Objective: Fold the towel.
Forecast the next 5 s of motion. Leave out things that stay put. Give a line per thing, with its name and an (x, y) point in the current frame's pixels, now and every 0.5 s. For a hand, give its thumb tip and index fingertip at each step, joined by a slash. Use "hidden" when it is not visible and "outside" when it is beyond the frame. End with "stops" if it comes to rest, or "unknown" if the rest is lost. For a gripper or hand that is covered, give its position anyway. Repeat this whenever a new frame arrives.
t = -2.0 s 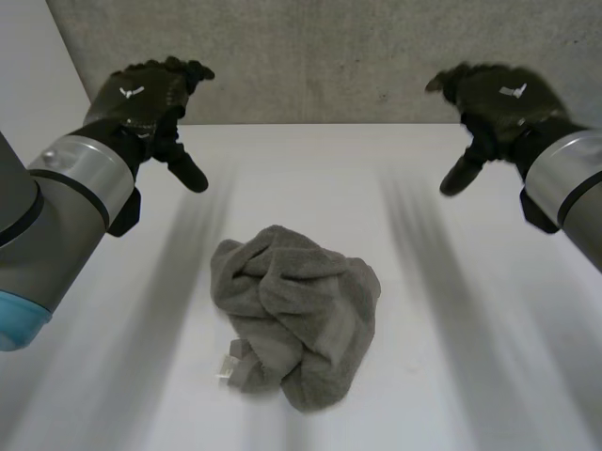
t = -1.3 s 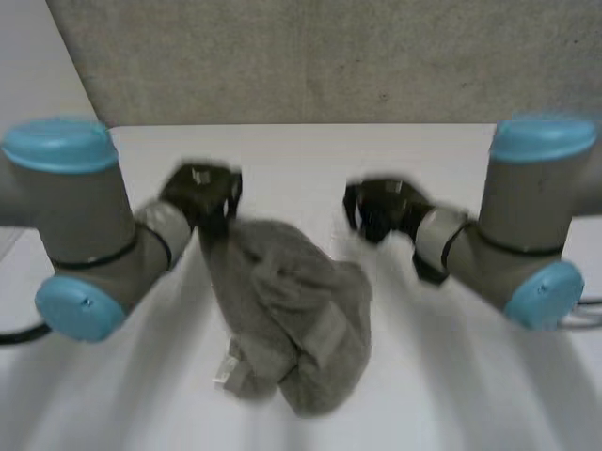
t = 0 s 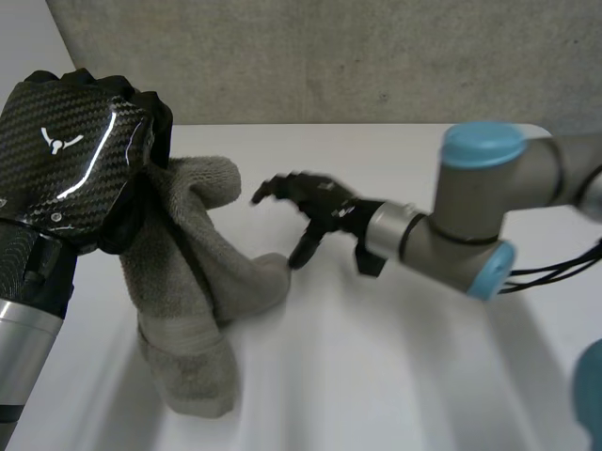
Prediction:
gray towel: (192, 280) (226, 207) (323, 170) (338, 271) (346, 296) (349, 291) (355, 277) (329, 75) (325, 241) (331, 241) (333, 242)
left robot hand: (130, 230)/(157, 174) (146, 152)/(170, 111) (253, 162)/(271, 122) (247, 317)/(277, 265) (239, 334)/(281, 250) (247, 286)/(282, 225) (254, 265)/(283, 234) (216, 92)/(229, 49) (225, 268)/(242, 237) (213, 268)/(232, 223) (209, 269)/(229, 223)
right robot hand: (294, 264)/(254, 201) (357, 132)/(339, 106) (418, 143)/(400, 112) (448, 298)/(408, 261) (457, 318)/(398, 248) (407, 279)/(371, 221) (376, 259)/(353, 230) (422, 101)/(397, 58) (406, 274)/(375, 233) (454, 279)/(436, 220) (449, 287)/(439, 260)

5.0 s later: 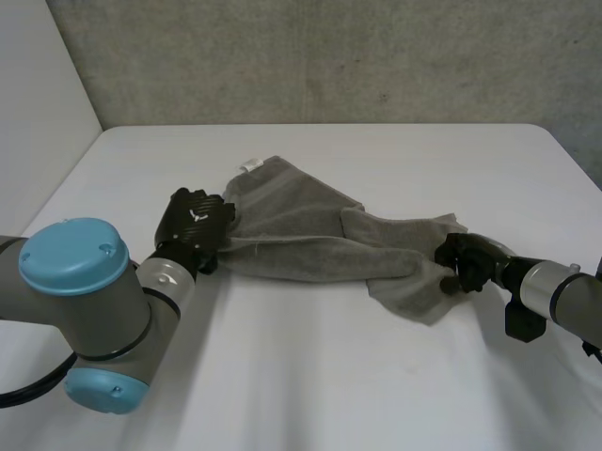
gray towel: (333, 242) (342, 238) (346, 236) (350, 241) (350, 241) (350, 242) (349, 233) (343, 184) (331, 226) (319, 143) (311, 166)
left robot hand: (209, 269)/(229, 223) (199, 269)/(221, 215) (200, 277)/(231, 223) (219, 290)/(246, 243) (235, 292)/(258, 247) (215, 291)/(229, 251) (215, 270)/(232, 238) (164, 178)/(182, 142) (166, 176)/(185, 147) (150, 107)/(164, 79) (163, 176)/(181, 146)
right robot hand: (449, 287)/(439, 260) (499, 242)/(486, 219) (523, 225)/(507, 202) (510, 243)/(495, 221) (505, 244)/(490, 224) (504, 246)/(489, 224) (512, 229)/(497, 207) (553, 138)/(539, 112) (512, 149)/(492, 123) (502, 78)/(487, 62) (491, 165)/(474, 146)

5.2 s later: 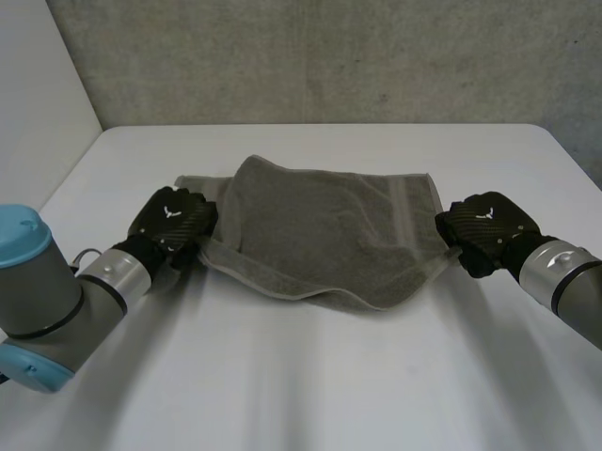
gray towel: (309, 237) (306, 238) (304, 241) (304, 241) (304, 241) (305, 239) (311, 226) (317, 213) (322, 204) (324, 213) (326, 221)
left robot hand: (184, 263)/(208, 234) (182, 292)/(202, 239) (149, 312)/(176, 257) (155, 332)/(177, 274) (162, 313)/(179, 263) (159, 296)/(174, 257) (131, 256)/(148, 218) (104, 217)/(122, 179) (85, 191)/(105, 154) (103, 219)/(124, 185) (120, 248)/(143, 216)
right robot hand: (471, 269)/(449, 243) (487, 267)/(467, 244) (483, 275)/(462, 251) (481, 280)/(460, 257) (481, 282)/(461, 258) (487, 272)/(467, 248) (512, 224)/(493, 199) (538, 176)/(518, 150) (557, 145)/(537, 117) (550, 178)/(528, 151) (542, 212)/(520, 185)

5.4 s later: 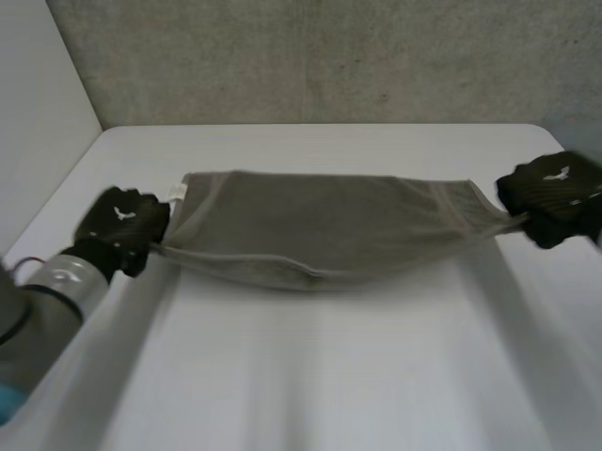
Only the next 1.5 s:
gray towel: (327, 228) (341, 244) (349, 242) (346, 248)
left robot hand: (134, 271)/(158, 241) (171, 238)/(189, 209) (193, 222)/(209, 185) (190, 241)/(214, 167)
right robot hand: (536, 239)/(513, 212) (518, 223)/(497, 196) (508, 216)/(490, 177) (511, 277)/(483, 212)

